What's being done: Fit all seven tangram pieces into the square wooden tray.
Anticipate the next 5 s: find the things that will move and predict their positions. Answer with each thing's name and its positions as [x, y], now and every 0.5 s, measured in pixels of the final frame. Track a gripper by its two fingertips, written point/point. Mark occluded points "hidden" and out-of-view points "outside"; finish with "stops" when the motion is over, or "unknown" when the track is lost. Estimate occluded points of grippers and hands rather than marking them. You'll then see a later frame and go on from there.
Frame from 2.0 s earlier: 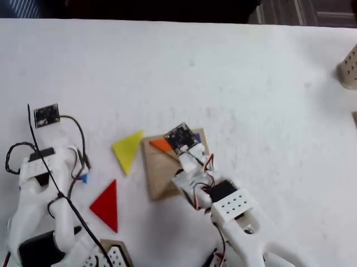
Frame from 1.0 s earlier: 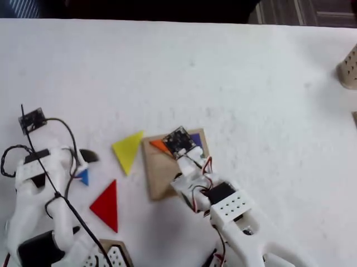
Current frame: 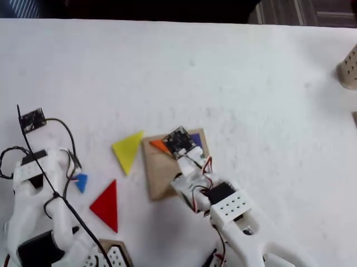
left gripper: [69, 176]/[81, 170] [60, 175]/[89, 168] [61, 185]/[95, 187] [66, 190]/[99, 188] [67, 189]/[98, 181] [68, 188]/[97, 181] [70, 188]/[97, 179] [70, 188]/[95, 177] [70, 185]/[92, 175] [72, 183]/[95, 177] [73, 183]/[94, 179]
right gripper: [180, 172]/[175, 177] [182, 171]/[177, 176] [208, 170]/[202, 174] [225, 173]/[219, 176] [226, 178]/[220, 182] stops

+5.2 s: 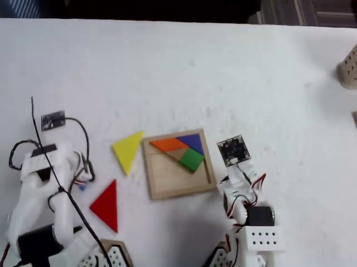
small blue triangle: [81, 180] [82, 177] [82, 176] [82, 176] [82, 176] [82, 176] [81, 175] [92, 166] hidden hidden hidden
left gripper: [73, 182]/[93, 179] [73, 176]/[92, 169] [73, 173]/[93, 167] [74, 175]/[95, 170] [74, 177]/[95, 173] [74, 177]/[94, 174] [73, 176]/[92, 173] [85, 166]/[103, 166] [136, 154]/[152, 161] [171, 152]/[185, 164] [173, 150]/[190, 162]
right gripper: [227, 177]/[221, 181] [227, 177]/[221, 181] [227, 177]/[221, 181] [227, 178]/[220, 182] [226, 179]/[220, 182] [226, 179]/[220, 182] [226, 179]/[220, 182] [230, 178]/[224, 182] [249, 180]/[242, 182] [258, 182]/[251, 183] [259, 182]/[252, 183]

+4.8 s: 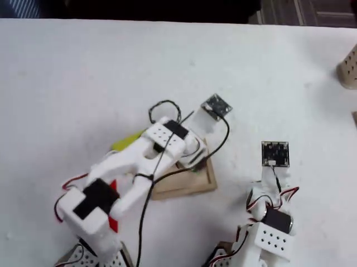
left gripper: [181, 156]/[195, 169] [160, 141]/[183, 152] [116, 143]/[138, 149] [87, 143]/[109, 138] [83, 142]/[104, 135] [83, 144]/[102, 136] stops
right gripper: [259, 182]/[252, 183] [259, 182]/[252, 183] [258, 181]/[251, 182] [233, 161]/[225, 168] [214, 166]/[209, 173] [200, 160]/[197, 168] [190, 155]/[186, 163] [187, 153]/[182, 160] [188, 151]/[182, 155] [196, 142]/[190, 146] [193, 141]/[188, 145]

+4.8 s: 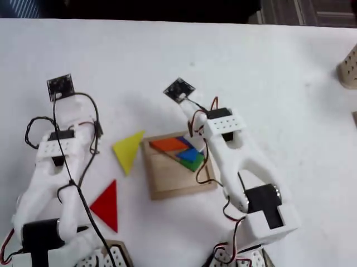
small blue triangle: [189, 155] [189, 161] [189, 164] hidden hidden hidden [206, 170] [205, 170] hidden hidden hidden
right gripper: [191, 135]/[186, 139] [197, 149]/[191, 153] [196, 157]/[191, 161] [182, 160]/[176, 165] [185, 152]/[179, 156] [196, 158]/[190, 161] [208, 163]/[201, 166] [209, 169]/[203, 173] [197, 171]/[192, 175] [188, 165]/[182, 169] [186, 162]/[181, 166]

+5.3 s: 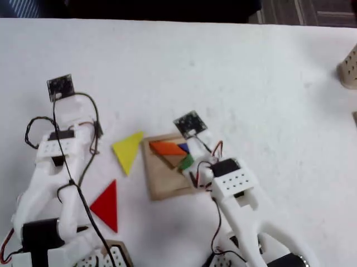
right gripper: [189, 167]/[184, 171] [206, 168]/[200, 171] [207, 173]/[201, 177] [203, 176]/[198, 180] [194, 181]/[188, 186] [194, 180]/[188, 185] [197, 179]/[191, 184] [196, 175]/[190, 179] [195, 170]/[189, 174] [199, 173]/[193, 178] [204, 179]/[198, 184]

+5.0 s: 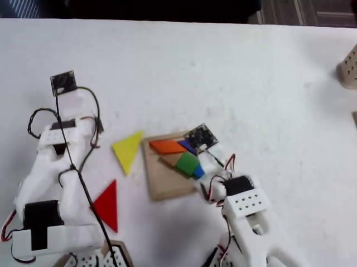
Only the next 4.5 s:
right gripper: [204, 179]/[198, 184] [187, 175]/[181, 181] [170, 172]/[165, 177] [163, 165]/[157, 169] [168, 160]/[162, 164] [171, 165]/[165, 169] [174, 169]/[169, 174] [177, 168]/[172, 173] [180, 167]/[175, 171] [182, 167]/[176, 171]

